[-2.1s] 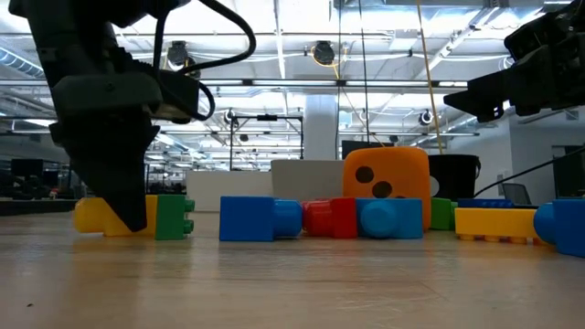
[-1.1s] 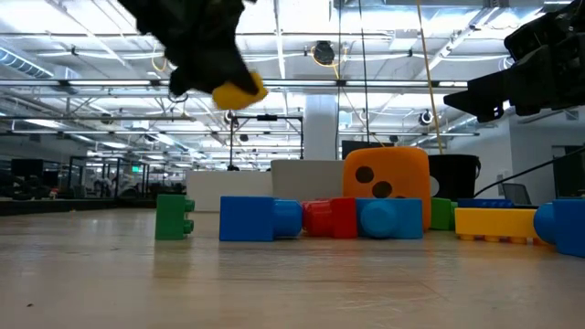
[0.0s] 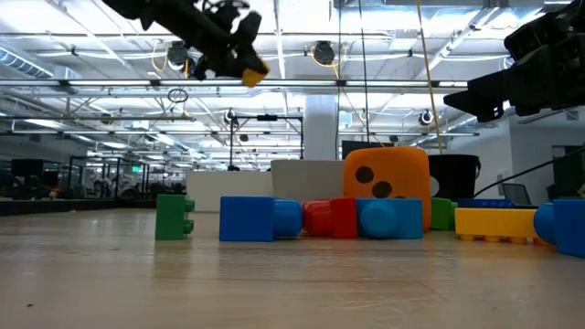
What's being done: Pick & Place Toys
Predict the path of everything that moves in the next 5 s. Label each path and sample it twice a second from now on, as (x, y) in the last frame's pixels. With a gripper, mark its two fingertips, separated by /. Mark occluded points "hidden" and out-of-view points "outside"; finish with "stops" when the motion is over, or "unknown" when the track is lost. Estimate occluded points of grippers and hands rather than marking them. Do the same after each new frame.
yellow single-stud block: (255, 72) (235, 122) (227, 160) hidden hidden hidden hidden hidden hidden hidden hidden
robot's left gripper: (258, 79)/(266, 74) (234, 125)/(244, 121) (230, 177)/(240, 175) (228, 177)/(249, 174) (260, 113)/(280, 97) (270, 108)/(284, 95) (236, 106)/(237, 83) (228, 99)/(227, 67) (227, 99)/(225, 64) (227, 101)/(227, 67) (238, 91)/(237, 54)
robot's right gripper: (469, 97)/(447, 107) (469, 97)/(447, 107) (469, 97)/(447, 107) (469, 97)/(447, 107) (469, 97)/(447, 107) (465, 70)/(446, 95) (465, 60)/(446, 90) outside/(555, 151) outside outside (479, 47)/(464, 50)

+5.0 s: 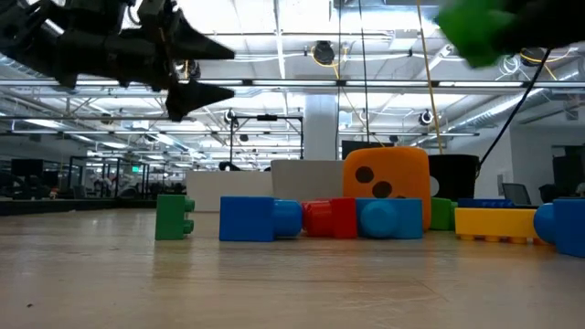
light green block: (477, 28) (402, 69) (359, 90) (323, 106) (288, 122) hidden hidden hidden hidden hidden hidden
robot's left gripper: (238, 91)/(237, 54) (345, 65)/(349, 33) (381, 81)/(394, 53) (367, 85)/(372, 75) (285, 113)/(294, 111) (258, 150)/(267, 148) (248, 148)/(270, 142) (281, 100)/(298, 86) (248, 113)/(261, 92) stops
robot's right gripper: (479, 47)/(464, 50) (396, 93)/(390, 96) (393, 89)/(388, 92) (396, 81)/(386, 88) (430, 52)/(413, 68) (432, 61)/(416, 74) (438, 72)/(419, 81) (492, 144)/(459, 149) outside/(521, 176) outside/(581, 209) outside

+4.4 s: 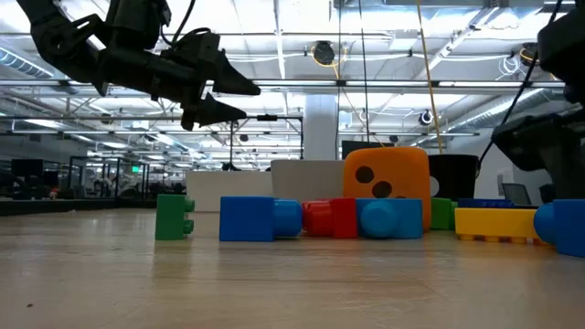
small blue block: hidden hidden (486, 89) (463, 84) (424, 75) (385, 67) (376, 61) (316, 64) (228, 136) (219, 156) hidden
robot's left gripper: (248, 114)/(261, 91) (248, 114)/(261, 90) (248, 116)/(262, 87) (256, 108)/(267, 71) (338, 66)/(359, 30) (386, 85)/(416, 56) (391, 72)/(399, 63) (325, 67)/(333, 63) (234, 140)/(241, 138) (220, 162)/(239, 153) (238, 164)/(260, 145)
robot's right gripper: outside/(575, 202) outside/(579, 233) outside/(563, 158) (405, 62)/(396, 52) (380, 75)/(379, 61) (379, 78)/(378, 61) (378, 76)/(377, 61) (396, 46)/(393, 46) (405, 25)/(398, 31) (402, 39)/(397, 43) (426, 95)/(419, 98)

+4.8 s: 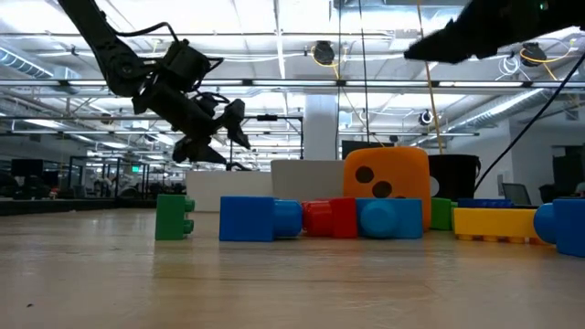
dark blue brick: (485, 213) (489, 213) (493, 213) (496, 213) (496, 213) (521, 214) hidden hidden (530, 215) (535, 207) (503, 141)
robot's left gripper: (230, 162)/(252, 148) (249, 154)/(270, 134) (252, 150)/(272, 129) stops
robot's right gripper: (412, 51)/(406, 55) (448, 161)/(438, 162) (459, 191)/(450, 198) (452, 149)/(433, 157) (452, 192)/(438, 184) (493, 190)/(470, 193) (561, 166)/(517, 177) outside outside/(555, 222) (576, 217)/(539, 213) (550, 146)/(535, 148)

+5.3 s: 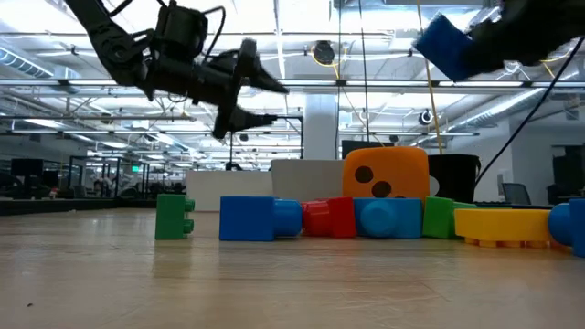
dark blue brick: (449, 48) (415, 54) (381, 60) (366, 60) (352, 60) (319, 83) (259, 139) (237, 163) hidden hidden hidden
robot's left gripper: (275, 120)/(290, 91) (296, 78)/(312, 49) (351, 70)/(366, 47) (372, 77)/(388, 59) (377, 62)/(381, 56) (319, 83)/(324, 80) (254, 141)/(261, 139) (239, 161)/(255, 157) (240, 163)/(263, 156) (243, 162)/(266, 155) (246, 158)/(268, 150)
robot's right gripper: (456, 59)/(449, 62) (392, 70)/(389, 73) (390, 68)/(386, 71) (391, 74)/(387, 77) (390, 72)/(385, 79) (418, 47)/(405, 62) (415, 53)/(402, 66) (413, 58)/(401, 70) (424, 75)/(410, 86) (498, 148)/(466, 153) (518, 199)/(468, 201)

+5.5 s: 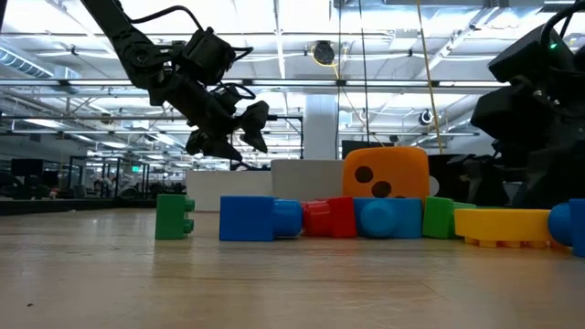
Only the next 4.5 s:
dark green brick: (495, 217) (472, 188) (419, 94) (373, 75) (369, 52) (354, 58) (294, 103) (234, 153) hidden hidden
robot's left gripper: (245, 158)/(268, 150) (251, 151)/(273, 140) (289, 82)/(300, 53) (342, 63)/(355, 29) (358, 69)/(372, 42) (362, 59)/(367, 49) (298, 102)/(305, 99) (222, 166)/(229, 164) (214, 170)/(230, 167) (238, 145)/(253, 137)
robot's right gripper: (500, 214)/(468, 212) (488, 183)/(470, 184) (431, 100)/(422, 100) (380, 82)/(379, 75) (373, 58)/(375, 50) (373, 60)/(375, 52) (391, 66)/(391, 65) (394, 68)/(394, 68) stops

